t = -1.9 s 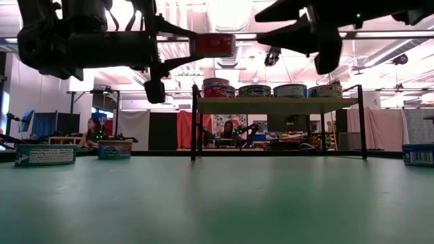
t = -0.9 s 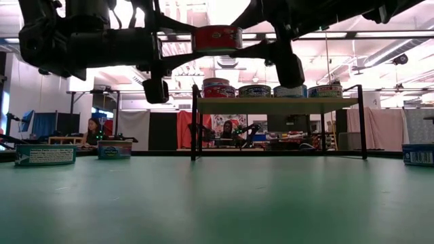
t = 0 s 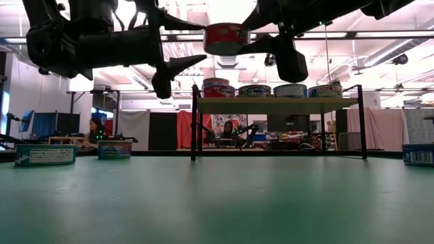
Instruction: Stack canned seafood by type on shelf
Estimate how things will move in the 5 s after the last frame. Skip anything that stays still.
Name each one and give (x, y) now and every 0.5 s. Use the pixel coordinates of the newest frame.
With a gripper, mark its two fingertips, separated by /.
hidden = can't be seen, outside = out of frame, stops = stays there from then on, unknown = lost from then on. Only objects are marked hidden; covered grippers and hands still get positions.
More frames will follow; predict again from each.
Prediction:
red seafood can: (227, 39) (235, 24) (227, 25) (220, 25) (219, 43) (218, 58) (221, 64) (223, 71) (219, 69) (211, 60) (215, 66)
robot's left gripper: (206, 57)/(205, 32) (199, 42)/(197, 16) (176, 40)/(179, 23) (149, 33)/(155, 22) (132, 36)/(142, 34) (122, 46)/(135, 51) (121, 48)/(133, 54) stops
robot's right gripper: (238, 47)/(236, 35) (243, 33)/(243, 21) (236, 38)/(236, 27) (223, 31)/(225, 23) (226, 42)/(227, 36) (227, 64)/(227, 57) (229, 73)/(229, 65) (230, 74)/(229, 67) (227, 74)/(226, 66) (218, 66)/(218, 58) (213, 68)/(212, 60)

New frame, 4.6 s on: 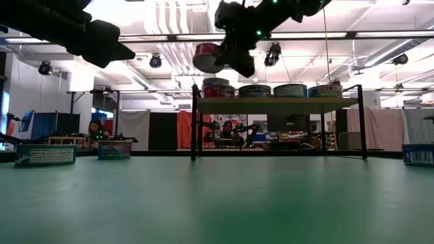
red seafood can: (210, 58) (216, 67) (221, 75) (221, 76) (221, 76) (221, 76) (221, 75) (221, 74) (219, 76) (219, 79) (219, 79)
robot's right gripper: (216, 64)/(216, 57) (217, 68)/(217, 60) (228, 79)/(227, 72) (227, 81)/(226, 73) (228, 82)/(226, 72) (226, 82)/(226, 70) (222, 73)/(224, 56) (224, 76)/(226, 61) (219, 79)/(225, 68) (220, 81)/(227, 70) (223, 69)/(231, 62)

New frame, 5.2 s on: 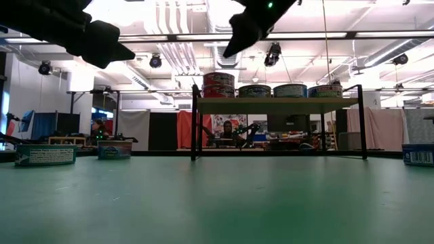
blue seafood can: (428, 155) (428, 155) (428, 155) (428, 155) (428, 155) (428, 155) (428, 155) (420, 156) (401, 157) (379, 157) (376, 157)
robot's left gripper: (121, 49)/(134, 56) (122, 49)/(134, 55) (135, 38)/(146, 39) (150, 45)/(162, 43) (180, 23)/(195, 21) (207, 26)/(213, 13) (193, 35)/(204, 33) (195, 41)/(204, 37) (195, 42)/(204, 38) (197, 43)/(205, 36) (204, 46)/(212, 36)
robot's right gripper: (225, 57)/(233, 52) (244, 38)/(246, 41) (275, 38)/(275, 38) (316, 82)/(315, 83) (379, 115)/(379, 116) (429, 131)/(429, 131) (431, 141)/(431, 141) (419, 149)/(419, 149) (385, 150)/(385, 150) (356, 151)/(357, 151) (382, 148)/(382, 148)

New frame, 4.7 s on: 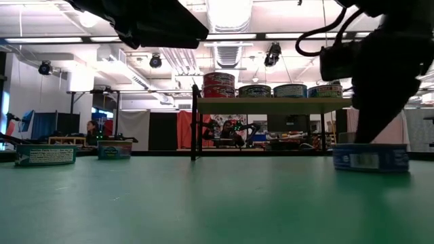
blue seafood can: (370, 157) (380, 158) (389, 158) (389, 158) (389, 158) (371, 160) (366, 160) stops
robot's left gripper: (199, 44)/(207, 35) (207, 49)/(215, 39) (248, 58)/(260, 56) (254, 82)/(267, 84) (251, 87)/(263, 89) (250, 88)/(262, 91) (273, 74)/(286, 68) (311, 89)/(312, 89) (331, 104)/(331, 104) (332, 106)/(332, 106) (334, 118)/(334, 118)
robot's right gripper: (374, 168)/(374, 168) (376, 121)/(376, 121) (404, 111)/(404, 111) (419, 137)/(419, 137) (405, 141)/(405, 141) (384, 148)/(384, 148) (364, 124)/(364, 124) (392, 112)/(392, 113) (397, 112)/(397, 112) (387, 112)/(387, 112) (399, 113)/(399, 114)

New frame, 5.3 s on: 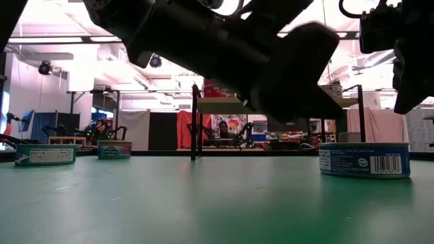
blue seafood can: (365, 160) (365, 160) (364, 160) (364, 160) (362, 157) (361, 150) (360, 143) (349, 120) (321, 79) (280, 35) (279, 36)
robot's left gripper: (341, 113)/(341, 113) (336, 120)/(336, 120) (337, 136)/(337, 136) (333, 142)/(333, 142) (331, 148)/(331, 148) (331, 152)/(331, 152) (330, 155)/(330, 155) (324, 122)/(324, 122) (260, 56)/(260, 56) (229, 20)/(229, 20) outside
robot's right gripper: (403, 112)/(403, 112) (388, 116)/(389, 124) (375, 115)/(378, 127) (374, 132)/(379, 144) (380, 136)/(384, 151) (368, 133)/(371, 150) (361, 135)/(363, 152) (362, 121)/(361, 131) (325, 86)/(326, 95) (281, 36)/(281, 47) (275, 31)/(271, 43)

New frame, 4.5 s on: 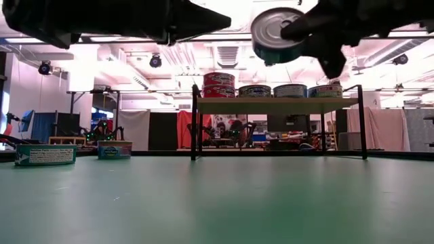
blue seafood can: (280, 35) (279, 36) (282, 32) (280, 26) (276, 21) (272, 16) (271, 18) (272, 23) (268, 28) (246, 36) (239, 28)
robot's left gripper: (229, 20)/(229, 20) outside (238, 25)/(238, 21) (246, 31)/(247, 6) (253, 26)/outside (254, 19)/outside (253, 28)/(255, 2) (266, 27)/(270, 5) (265, 24)/(267, 13) (237, 31)/(236, 17) (237, 36)/(234, 21)
robot's right gripper: (281, 36)/(281, 47) (275, 31)/(271, 43) (286, 32)/(282, 45) (282, 12)/(277, 25) (274, 13)/(269, 25) (272, 18)/(268, 30) (270, 16)/(266, 28) (271, 22)/(267, 34) (271, 23)/(267, 38) outside/(272, 21) (277, 20)/(270, 2)

